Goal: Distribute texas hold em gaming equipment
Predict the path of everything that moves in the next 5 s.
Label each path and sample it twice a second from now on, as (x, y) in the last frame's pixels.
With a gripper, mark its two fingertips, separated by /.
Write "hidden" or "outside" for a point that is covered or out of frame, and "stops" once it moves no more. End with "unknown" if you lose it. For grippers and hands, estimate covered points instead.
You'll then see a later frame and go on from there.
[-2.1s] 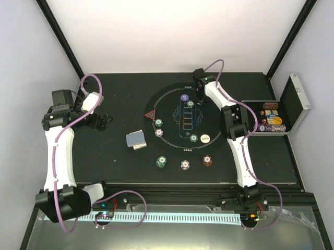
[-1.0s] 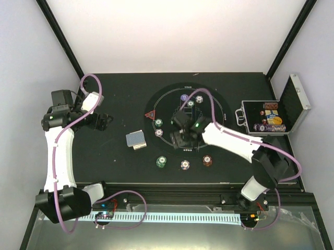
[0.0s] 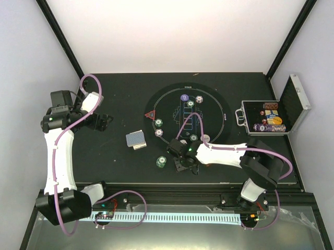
robot's right gripper: (177, 166)/(188, 162) (179, 165)/(188, 162) (181, 165)/(189, 163) (180, 158)/(188, 156) (198, 127)/(206, 127) (198, 125)/(206, 125) (198, 126)/(205, 126) (200, 129)/(207, 129) (197, 125)/(212, 125) (196, 155)/(212, 152) (201, 159)/(214, 157)

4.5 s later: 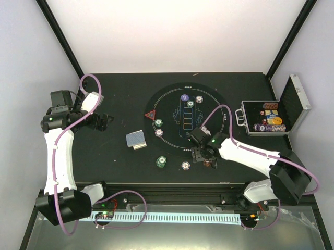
brown poker chips: (207, 159) hidden hidden hidden hidden (168, 122) (169, 126) (170, 128) (168, 127) stops
robot's right gripper: (196, 156)/(212, 153) (201, 159)/(214, 157) (203, 158)/(212, 157) (204, 158)/(212, 156) (201, 150)/(209, 149) (169, 121)/(177, 120) (166, 126)/(173, 124) (166, 128)/(173, 126) (164, 126)/(171, 124) (163, 120)/(173, 117) (194, 145)/(210, 142)

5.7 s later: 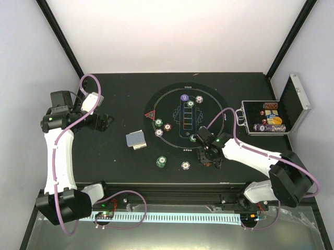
brown poker chips: (208, 160) (208, 160) (208, 158) (207, 152) (204, 100) (207, 101) stops
robot's left gripper: (96, 111)/(113, 119) (96, 111)/(113, 119) (96, 110)/(113, 118) (96, 110)/(113, 118) (96, 110)/(113, 118) (97, 109)/(113, 117) (97, 109)/(114, 117) (98, 109)/(114, 117) (97, 109)/(114, 117) (93, 110)/(111, 117) (89, 109)/(108, 116)
robot's right gripper: (201, 159)/(215, 157) (202, 159)/(212, 158) (203, 158)/(211, 157) (200, 138)/(208, 137) (197, 104)/(205, 104) (209, 99)/(216, 100) (208, 98)/(214, 99) (204, 96)/(215, 98) (208, 99)/(221, 101) (200, 155)/(215, 154) (199, 160)/(213, 159)

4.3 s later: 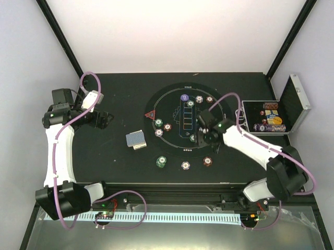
brown poker chips: (208, 161) (208, 161) hidden hidden hidden (214, 132) (215, 131) (215, 130) hidden hidden hidden
robot's left gripper: (96, 109)/(113, 117) (90, 109)/(108, 117) (89, 109)/(108, 116) (89, 109)/(108, 116) (90, 109)/(108, 117) (95, 113)/(111, 122) (105, 122)/(117, 136) (113, 128)/(120, 143) (122, 130)/(126, 146) (127, 133)/(128, 150) (127, 132)/(129, 149)
robot's right gripper: (197, 141)/(212, 140) (199, 160)/(213, 159) (201, 161)/(213, 160) (203, 160)/(211, 160) (202, 154)/(211, 154) (211, 134)/(219, 134) (212, 129)/(220, 129) (206, 125)/(223, 127) (190, 126)/(208, 126) (181, 132)/(200, 132) (176, 132)/(195, 131)

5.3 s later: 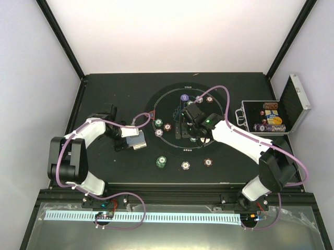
blue-backed card deck: (135, 139) (135, 139) (135, 139) (135, 139) (135, 139) (136, 139) (136, 138) (136, 138) (136, 137) (138, 135) (141, 135)
robot's left gripper: (128, 132)/(129, 149) (129, 134)/(131, 150) (129, 134)/(131, 151) (129, 136)/(131, 151) (129, 137)/(131, 152) (129, 137)/(131, 152) (130, 138)/(132, 149) (130, 138)/(132, 149) (129, 137)/(131, 148) (130, 134)/(131, 145) (137, 135)/(137, 147)
robot's right gripper: (176, 132)/(195, 131) (178, 132)/(197, 132) (179, 132)/(198, 132) (179, 133)/(198, 133) (180, 134)/(197, 134) (181, 135)/(198, 135) (181, 137)/(198, 137) (181, 137)/(196, 137) (180, 138)/(195, 138) (169, 137)/(183, 138) (150, 137)/(160, 140)

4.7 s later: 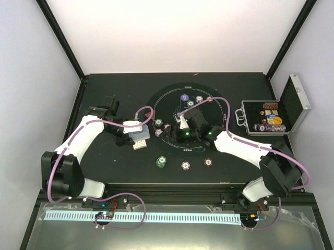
blue-backed card deck: (139, 133) (142, 137) (141, 138) stops
robot's left gripper: (133, 132)/(134, 144) (137, 136)/(137, 148) (137, 136)/(137, 149) (143, 130)/(142, 151) (144, 135)/(143, 152) (143, 136)/(143, 153) (142, 137)/(143, 152) (141, 137)/(142, 151) (140, 137)/(142, 151) (139, 137)/(141, 150) (138, 137)/(139, 150)
robot's right gripper: (160, 136)/(171, 138) (146, 138)/(154, 141) (143, 138)/(145, 138) (142, 141)/(144, 142) (140, 141)/(142, 142) (141, 141)/(142, 142) (141, 141)/(143, 142) (141, 141)/(143, 142) (141, 140)/(147, 143) (138, 143)/(146, 146) (138, 143)/(146, 145)

